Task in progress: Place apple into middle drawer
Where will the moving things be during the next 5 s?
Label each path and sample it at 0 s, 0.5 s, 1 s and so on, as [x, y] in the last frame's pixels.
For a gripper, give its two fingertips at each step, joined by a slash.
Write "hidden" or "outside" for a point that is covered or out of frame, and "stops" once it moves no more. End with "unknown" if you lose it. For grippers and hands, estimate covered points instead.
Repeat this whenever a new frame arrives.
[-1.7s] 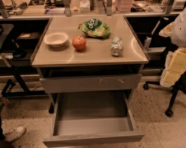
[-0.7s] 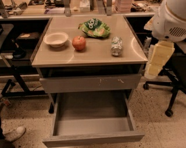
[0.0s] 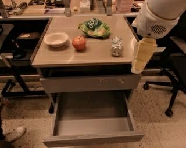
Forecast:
robot gripper with yellow fingers: [136, 72]/[133, 25] [113, 63]/[112, 22] [100, 58]/[99, 21] [92, 55]/[93, 19] [87, 51]/[89, 18] [84, 47]/[87, 17] [82, 42]/[84, 15] [76, 47]/[78, 21] [74, 48]/[76, 22] [73, 48]/[76, 24] [73, 49]/[77, 26]

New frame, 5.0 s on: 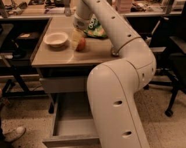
red apple: [79, 43] [79, 43] [79, 43] [79, 42] [79, 42] [81, 42] [83, 42] [86, 44] [91, 51] [92, 55] [95, 60]
robot gripper with yellow fingers: [73, 49]/[77, 26] [75, 51]/[79, 28] [76, 52]/[81, 30] [77, 52]/[81, 33] [78, 50]/[81, 38] [79, 50]/[82, 37] [81, 49]/[84, 36] [83, 52]/[86, 38] [88, 60]/[91, 45] [88, 64]/[91, 49] [90, 69]/[94, 53]

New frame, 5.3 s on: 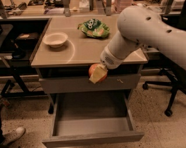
red apple: [98, 73] [99, 79] [99, 85] [98, 93] [97, 102] [94, 109] [92, 115] [91, 116] [91, 118] [91, 120] [91, 122]
robot gripper with yellow fingers: [92, 82]/[95, 66] [93, 88]/[96, 73] [93, 94]/[96, 79] [92, 101]/[95, 88] [91, 109]/[94, 97] [88, 115]/[91, 104] [87, 120]/[89, 110] [86, 120]/[88, 112] [85, 121]/[88, 113] [85, 123]/[88, 115] [85, 124]/[88, 117]

